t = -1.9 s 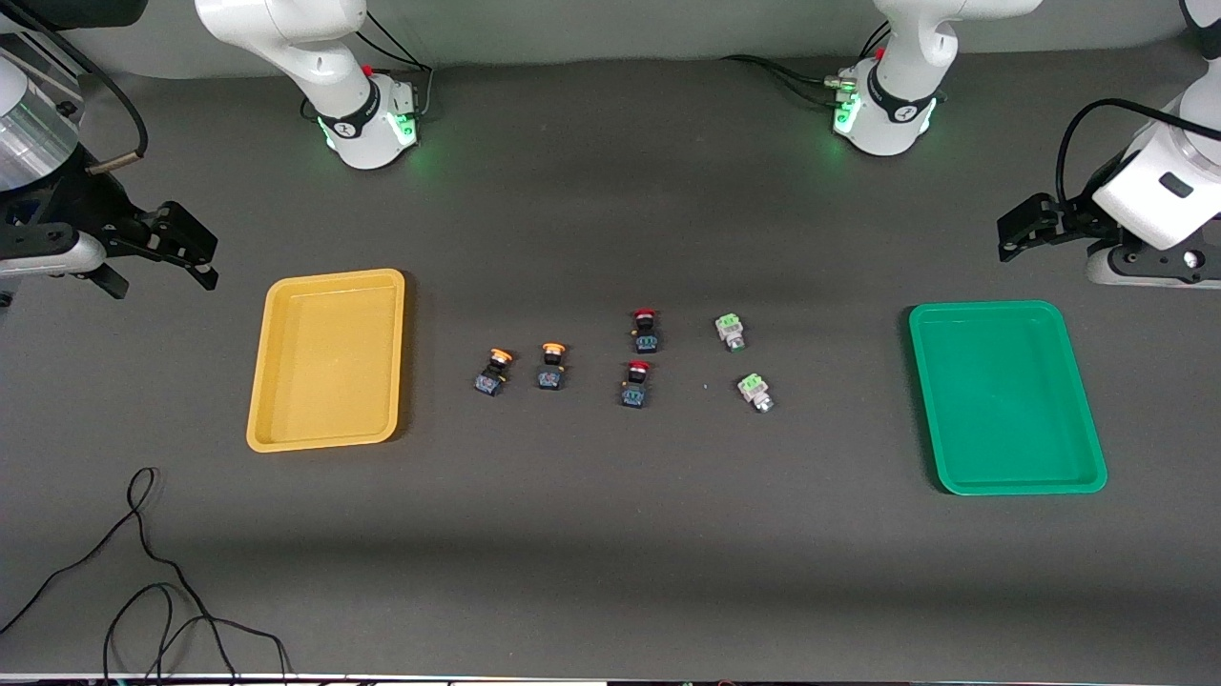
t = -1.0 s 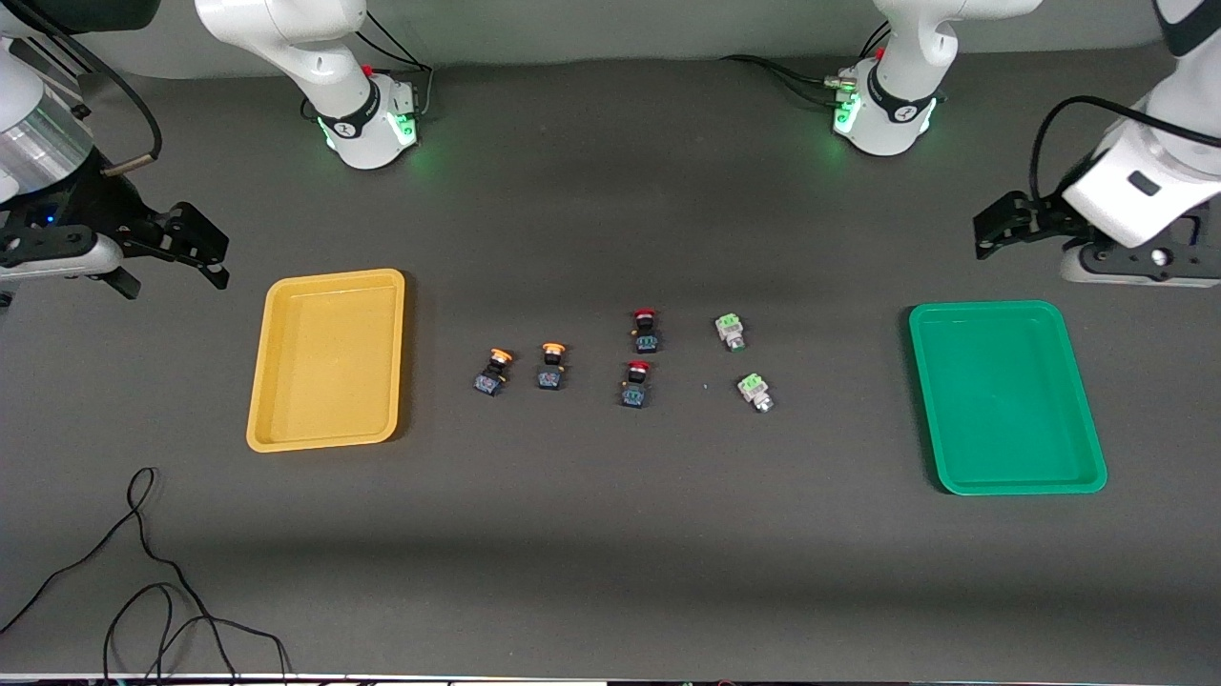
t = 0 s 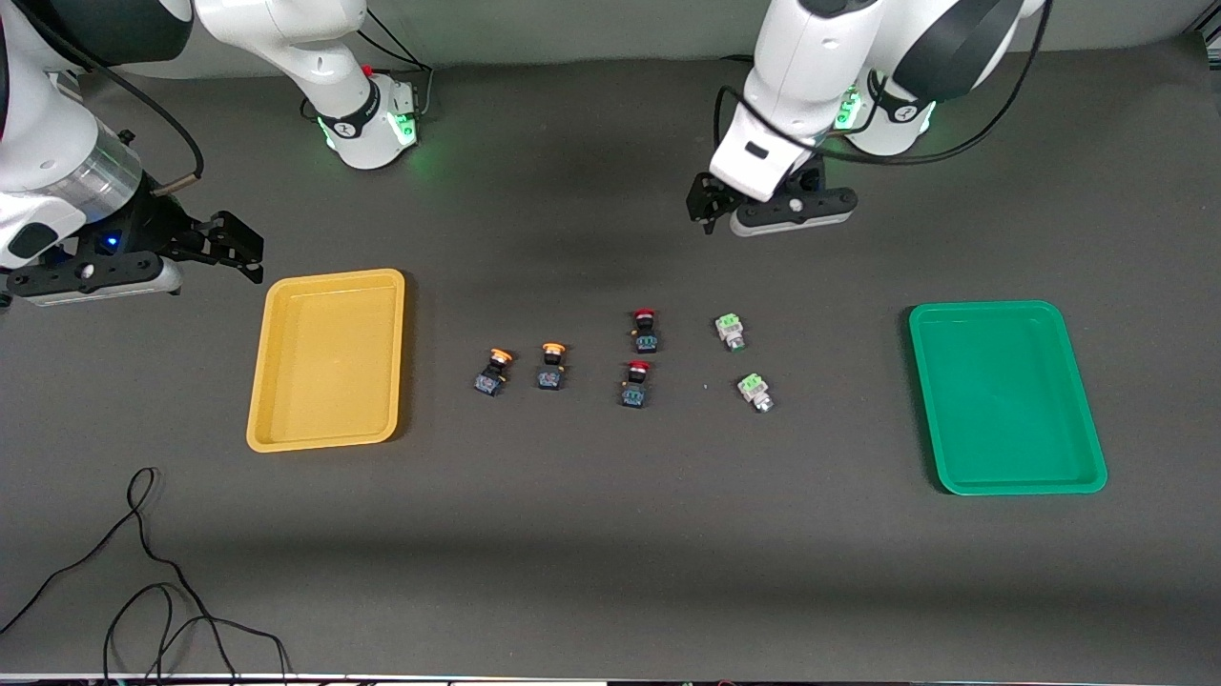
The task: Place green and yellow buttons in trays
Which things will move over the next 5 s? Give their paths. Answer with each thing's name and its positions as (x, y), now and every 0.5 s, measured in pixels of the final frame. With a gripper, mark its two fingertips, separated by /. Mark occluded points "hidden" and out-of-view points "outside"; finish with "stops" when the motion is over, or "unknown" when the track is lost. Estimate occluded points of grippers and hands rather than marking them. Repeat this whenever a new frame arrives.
yellow-capped black button: (492, 372) (492, 372) (492, 372) (492, 372) (492, 372) (491, 370) (486, 364) (419, 335) (297, 346) (277, 373) (302, 381)
green and white button: (729, 332) (729, 332) (729, 332) hidden hidden hidden (1045, 354) (997, 381) (971, 393) stops
robot's left gripper: (709, 229)/(775, 218) (713, 283)/(768, 271) (707, 322)/(755, 311) (713, 329)/(746, 322) (722, 338)/(743, 333) (765, 311)/(792, 304) (961, 332)/(990, 330) (988, 375)/(1014, 376) (962, 386)/(985, 387) (986, 390)/(1043, 394) (986, 384)/(1057, 384)
robot's right gripper: (182, 288)/(257, 278) (244, 286)/(316, 279) (378, 320)/(442, 324) (449, 358)/(503, 364) (461, 366)/(509, 374) (472, 371)/(515, 380) (481, 380)/(503, 385) (417, 338)/(445, 343) (264, 354)/(293, 351) (275, 380)/(300, 378) (297, 386)/(320, 384)

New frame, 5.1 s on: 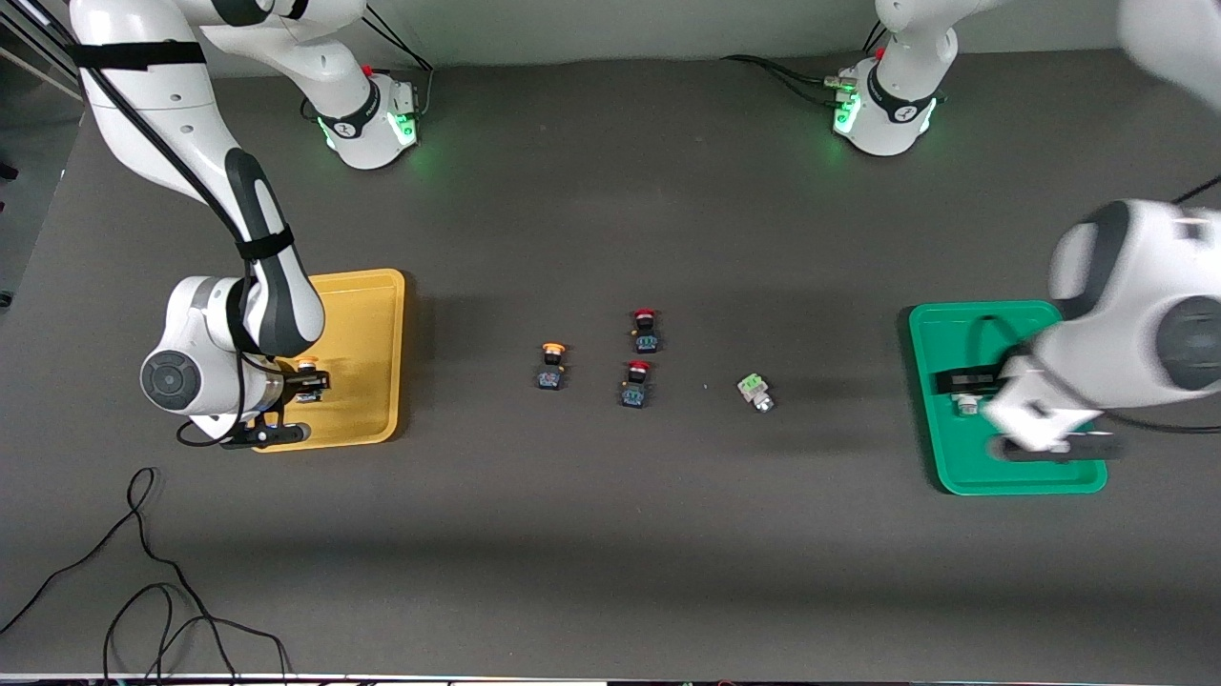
yellow-capped black button: (551, 366) (551, 366) (551, 366) (551, 366) (551, 366) (551, 366) (551, 366) (541, 364) (447, 346) (357, 353) (359, 362)
green and white button: (756, 393) (756, 393) (756, 393) hidden hidden (896, 381) (1101, 382) (1039, 400) stops
robot's left gripper: (943, 386)/(1011, 382) (773, 391)/(828, 369) (740, 404)/(786, 381) (734, 402)/(772, 382) (753, 407)/(773, 397) (896, 378)/(923, 372) (1088, 377)/(1116, 377) (1026, 396)/(1049, 397) (1056, 387)/(1116, 389) (1120, 330)/(1201, 328) (1090, 260)/(1178, 264)
robot's right gripper: (298, 386)/(321, 384) (278, 390)/(327, 385) (259, 374)/(316, 371) (370, 358)/(428, 362) (474, 364)/(528, 371) (507, 380)/(555, 386) (526, 376)/(569, 382) (532, 383)/(553, 386) (432, 363)/(456, 365) (346, 372)/(369, 370) (329, 389)/(351, 387)

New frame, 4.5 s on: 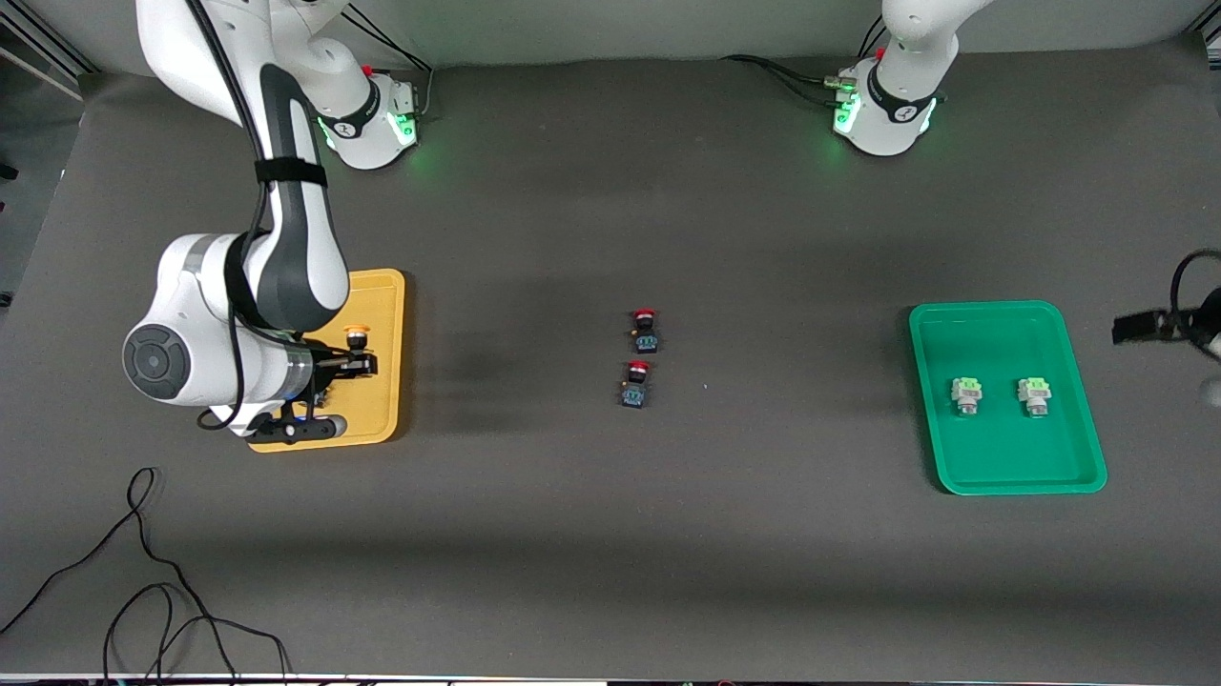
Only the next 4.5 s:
yellow-capped black button: (357, 353) (359, 361) (361, 370) stops
robot's left gripper: (1119, 337)/(1198, 337) (1097, 262)/(1184, 265) (1042, 253)/(1129, 260) (1046, 245)/(1134, 252) (1050, 242)/(1138, 248) stops
robot's right gripper: (348, 369)/(372, 368) (328, 389)/(350, 387) (348, 388)/(369, 386) (312, 383)/(360, 378) (217, 359)/(272, 352) (121, 319)/(195, 310) (128, 317)/(204, 308) (137, 325)/(211, 318) (139, 307)/(216, 300) (150, 290)/(223, 283)

